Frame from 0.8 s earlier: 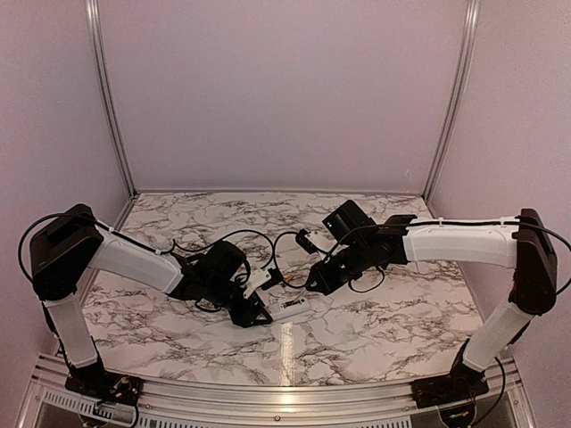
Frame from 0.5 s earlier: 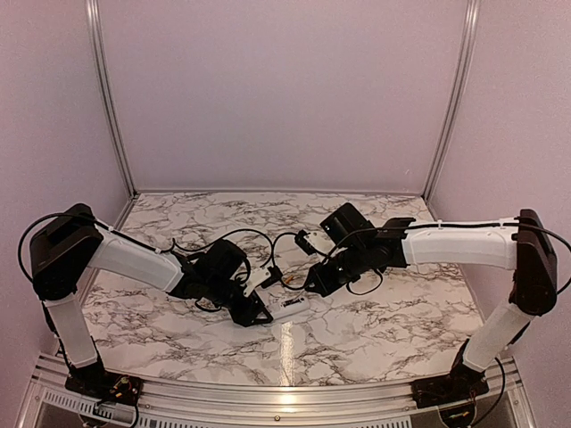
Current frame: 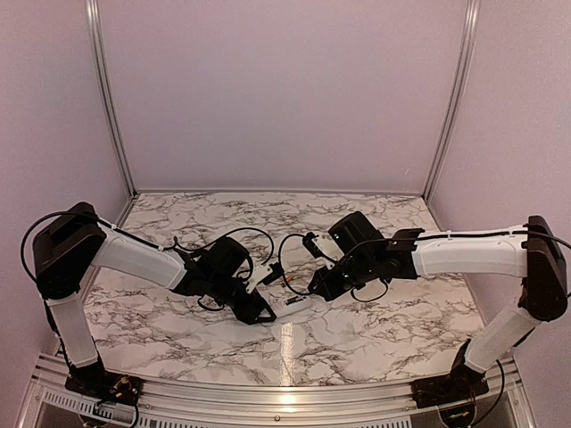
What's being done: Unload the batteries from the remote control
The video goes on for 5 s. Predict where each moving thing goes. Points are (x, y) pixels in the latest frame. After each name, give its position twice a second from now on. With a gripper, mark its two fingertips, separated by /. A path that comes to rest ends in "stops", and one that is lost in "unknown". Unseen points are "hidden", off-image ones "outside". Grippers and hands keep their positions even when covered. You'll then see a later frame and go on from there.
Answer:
small black battery: (294, 300) (295, 300) (296, 300) (298, 300) (290, 294) (286, 292) (285, 291) (283, 289) stops
thin clear-handled screwdriver: (311, 292) (315, 292) (316, 292) (316, 292) (317, 290) (317, 281) (321, 248) (332, 217) (332, 220) (354, 242) (336, 299)
robot's left gripper: (267, 309)/(275, 319) (269, 310)/(277, 319) (270, 311)/(278, 319) (272, 311)/(280, 319) (272, 312)/(280, 320) (272, 312)/(280, 320) (270, 306)/(278, 315) (261, 294)/(276, 310) (247, 273)/(270, 296) (210, 232)/(241, 252) (163, 209)/(199, 222)
robot's right gripper: (311, 288)/(314, 287) (315, 290)/(317, 289) (315, 289)/(317, 288) (316, 288)/(319, 286) (317, 284)/(320, 283) (316, 280)/(319, 278) (321, 244)/(323, 242) (330, 214)/(333, 213) (332, 215)/(335, 214) (354, 235)/(357, 234) (347, 292)/(349, 293)

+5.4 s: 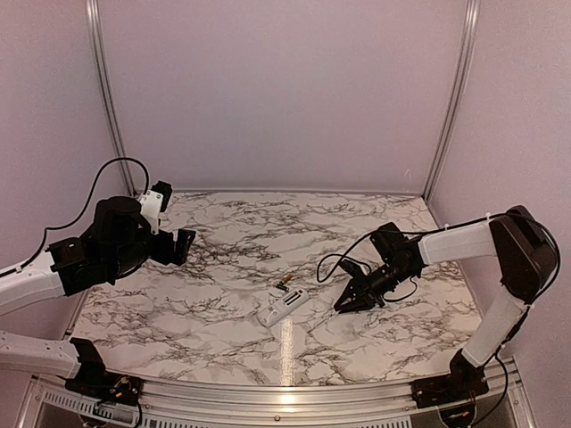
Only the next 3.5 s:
thin clear-handled screwdriver: (326, 319) (327, 317) (328, 316) (335, 307) (333, 303) stops
robot's left gripper: (159, 222)/(194, 234) (159, 226)/(193, 239) (160, 227)/(194, 239) (161, 232)/(195, 245) (167, 230)/(200, 246) (168, 219)/(202, 235) (150, 183)/(187, 197) (109, 173)/(145, 172)
robot's right gripper: (336, 307)/(338, 309) (332, 305)/(338, 310) (334, 303)/(344, 308) (336, 289)/(357, 296) (345, 281)/(376, 284) (350, 229)/(383, 231) (375, 150)/(409, 159) (393, 157)/(427, 167)

